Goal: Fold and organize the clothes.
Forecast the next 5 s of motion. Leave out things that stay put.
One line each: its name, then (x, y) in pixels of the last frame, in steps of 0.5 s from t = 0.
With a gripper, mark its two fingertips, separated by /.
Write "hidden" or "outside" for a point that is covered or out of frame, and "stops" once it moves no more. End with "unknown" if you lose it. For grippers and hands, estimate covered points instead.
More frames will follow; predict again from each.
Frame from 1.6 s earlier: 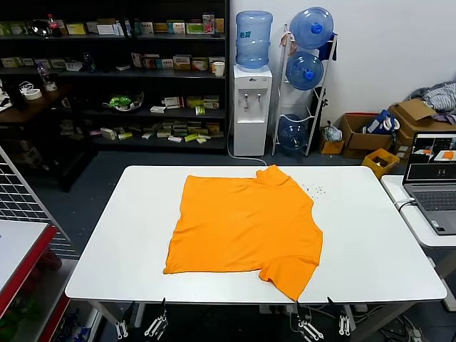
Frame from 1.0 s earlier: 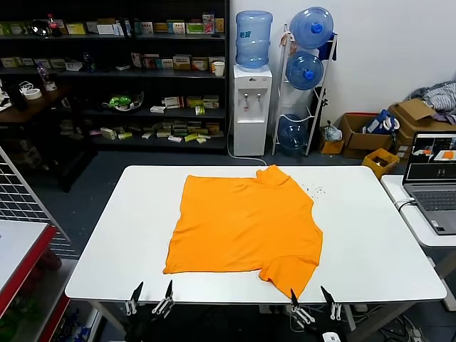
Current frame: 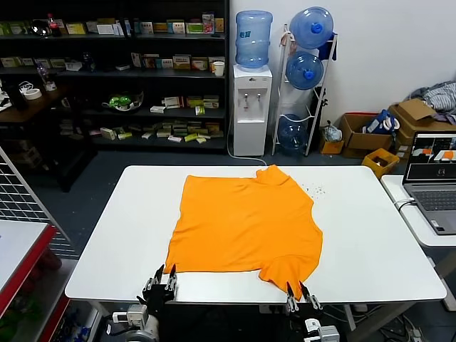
orange T-shirt: (247, 228) (248, 234) (249, 240) (250, 242) (247, 228) (249, 229) (249, 229) (249, 229) (249, 229) (248, 229) (247, 233)
robot's left gripper: (162, 265)/(174, 265) (169, 267)/(171, 267) (164, 282)/(166, 282) (167, 270)/(169, 270) (171, 245)/(173, 245) (168, 239)/(178, 239) (160, 253)/(186, 253) (157, 258)/(184, 258) (165, 260)/(182, 260) (172, 259)/(175, 259) (165, 255)/(166, 255)
robot's right gripper: (299, 284)/(289, 285) (304, 287)/(301, 288) (321, 303)/(318, 304) (322, 266)/(320, 266) (315, 233)/(313, 233) (314, 226)/(301, 228) (333, 246)/(307, 250) (334, 258)/(308, 260) (329, 261)/(311, 261) (323, 260)/(320, 260) (330, 254)/(328, 254)

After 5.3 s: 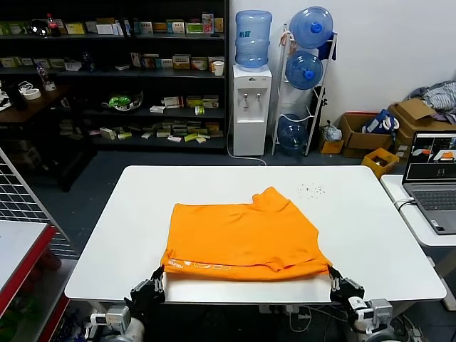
orange T-shirt: (244, 240) (245, 249) (246, 252) (246, 252) (246, 252) (246, 252) (246, 252) (246, 253) (245, 256) (245, 258) (246, 263)
robot's left gripper: (161, 264)/(163, 264) (155, 278)/(165, 278) (151, 233)/(175, 233) (165, 209)/(187, 209) (166, 211)/(188, 212) (167, 213)/(187, 214) (174, 212)/(183, 213) (177, 209)/(178, 209) (175, 206)/(177, 207) (178, 220)/(180, 220) (178, 231)/(180, 231)
robot's right gripper: (331, 271)/(329, 271) (341, 281)/(328, 282) (322, 226)/(297, 227) (296, 188)/(274, 189) (288, 195)/(267, 196) (282, 201)/(268, 202) (276, 202)/(274, 202) (279, 198)/(277, 198) (286, 206)/(284, 206) (296, 223)/(294, 224) (303, 240)/(300, 241)

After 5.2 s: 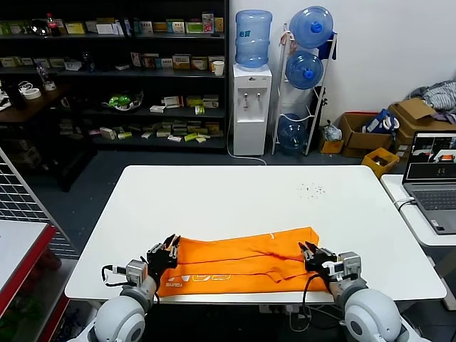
orange T-shirt: (247, 264) (247, 264) (247, 264) (247, 264) (245, 264) (214, 261) (155, 256) (153, 256) (162, 256) (170, 256) (171, 256)
robot's left gripper: (175, 234)/(181, 235) (162, 245)/(183, 248) (158, 255)/(184, 256) (166, 260)/(181, 260) (170, 258)/(172, 258) (150, 247)/(152, 247) (85, 235)/(87, 235) (86, 232)/(88, 233) (160, 239)/(162, 239) (187, 236)/(189, 236) (174, 235)/(192, 233)
robot's right gripper: (308, 244)/(300, 245) (324, 248)/(300, 251) (329, 249)/(301, 252) (330, 251)/(302, 253) (329, 253)/(301, 255) (324, 250)/(297, 252) (318, 245)/(291, 247) (317, 248)/(290, 249) (321, 255)/(293, 255) stops

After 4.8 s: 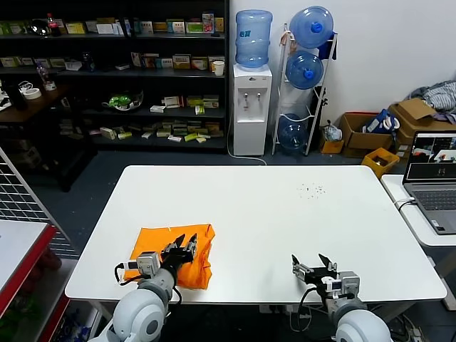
orange T-shirt: (171, 256) (171, 256) (171, 256) (171, 256) (171, 256) (172, 255) (163, 253) (127, 250) (108, 247) (163, 251) (205, 252)
robot's left gripper: (185, 235)/(196, 234) (137, 240)/(163, 238) (119, 243)/(143, 244) (120, 247)/(142, 248) (133, 248)/(141, 248) (139, 245)/(141, 245) (134, 231)/(136, 231) (100, 222)/(101, 222) (72, 212)/(74, 212) (168, 228)/(170, 228) (254, 231)/(255, 230)
robot's right gripper: (320, 256)/(293, 257) (319, 256)/(292, 256) (321, 257)/(294, 257) (321, 257)/(293, 258) (321, 257)/(294, 258) (320, 257)/(293, 257) (320, 254)/(293, 255) (316, 250)/(289, 252) (315, 250)/(288, 251) (325, 255)/(297, 254) (334, 261)/(306, 260)

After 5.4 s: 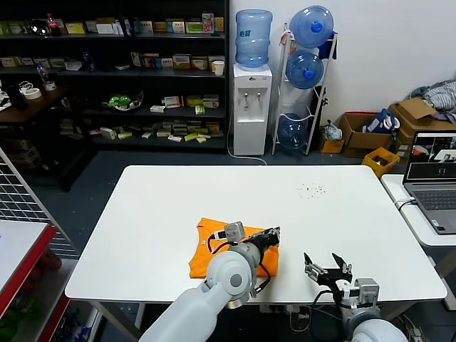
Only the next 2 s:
robot's left gripper: (272, 230)/(278, 229) (215, 214)/(234, 209) (142, 225)/(169, 224) (134, 243)/(164, 244) (133, 250)/(163, 251)
robot's right gripper: (334, 257)/(306, 256) (338, 240)/(311, 243) (362, 239)/(332, 243) (370, 246)/(337, 249) (370, 249)/(337, 253)

